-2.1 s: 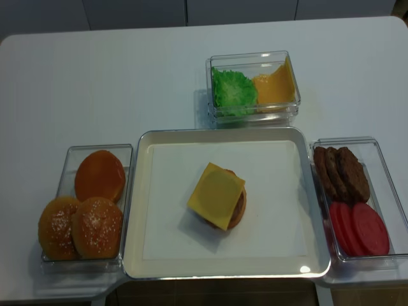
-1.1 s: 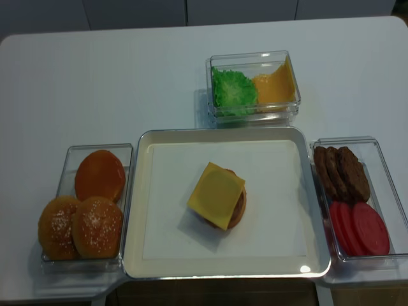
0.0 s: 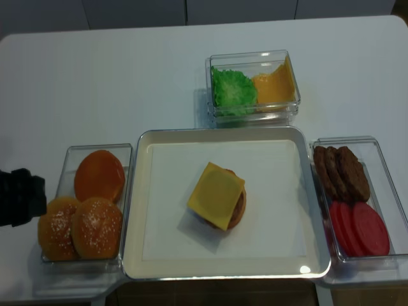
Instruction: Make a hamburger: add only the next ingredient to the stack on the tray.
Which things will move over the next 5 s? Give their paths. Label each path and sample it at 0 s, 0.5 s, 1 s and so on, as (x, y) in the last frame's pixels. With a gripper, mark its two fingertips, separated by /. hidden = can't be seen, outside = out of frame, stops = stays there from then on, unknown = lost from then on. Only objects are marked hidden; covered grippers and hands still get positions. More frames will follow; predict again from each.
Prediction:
plain bottom bun: (100, 178) (100, 178) (100, 178) (100, 178) (100, 178) (100, 178) (99, 178) (99, 179) (100, 181) (100, 185) (101, 189)
black gripper: (45, 203)/(35, 215) (40, 204)/(29, 214) (51, 212)/(43, 224) (54, 210)/(47, 224) (57, 208)/(50, 223) (57, 209)/(49, 224) (56, 209)/(49, 223) (55, 208)/(48, 222) (54, 208)/(48, 222) stops

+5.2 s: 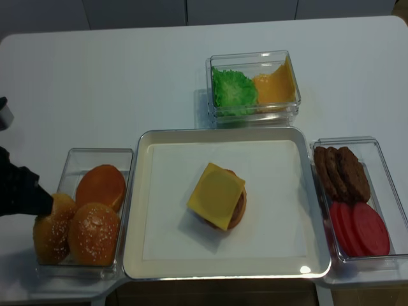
sesame top bun: (55, 229) (56, 229) (56, 229) (56, 229) (55, 229) (55, 229) (54, 226) (53, 200) (62, 154) (97, 143) (154, 172)
black gripper: (52, 206)/(47, 221) (56, 207)/(50, 221) (58, 206)/(51, 221) (61, 209)/(53, 223) (65, 216)/(56, 227) (59, 218)/(53, 228) (56, 217)/(51, 226) (54, 191)/(50, 201) (61, 144)/(56, 156) (94, 132)/(88, 146) (151, 161)/(145, 174)

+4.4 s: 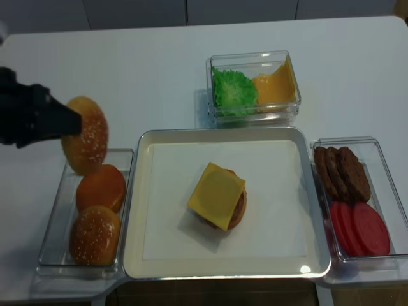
sesame top bun: (85, 136) (146, 173) (185, 169) (223, 167) (225, 175) (225, 177) (224, 178) (223, 179) (221, 181) (217, 183) (214, 185)
black gripper: (81, 124)/(75, 138) (144, 162)/(137, 175) (182, 158)/(175, 171) (219, 154)/(210, 168) (221, 161)/(212, 175) (222, 162)/(213, 177) (221, 163)/(212, 178) (219, 165)/(210, 180) (217, 166)/(208, 181) (217, 169)/(205, 185) (216, 170)/(201, 187)

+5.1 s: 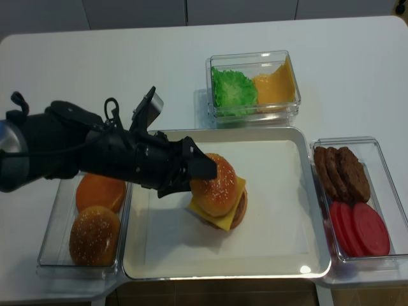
sesame top bun: (214, 185) (214, 186) (216, 188) (218, 189) (220, 190) (222, 193) (222, 193) (222, 193) (223, 194) (224, 195) (226, 196)
burger stack with cheese: (219, 198) (220, 199) (221, 200) (223, 201) (226, 202) (228, 203) stops
white paper sheet: (225, 201) (226, 203) (228, 204) (230, 205) (233, 206) (235, 207) stops

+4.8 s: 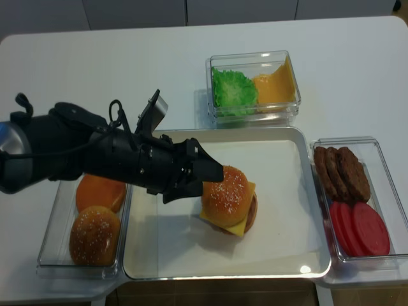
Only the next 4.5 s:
black gripper: (223, 173)/(205, 191) (221, 167)/(201, 184) (189, 148)/(168, 163) (124, 158)/(109, 169) (63, 190)/(47, 204) outside outside outside outside outside

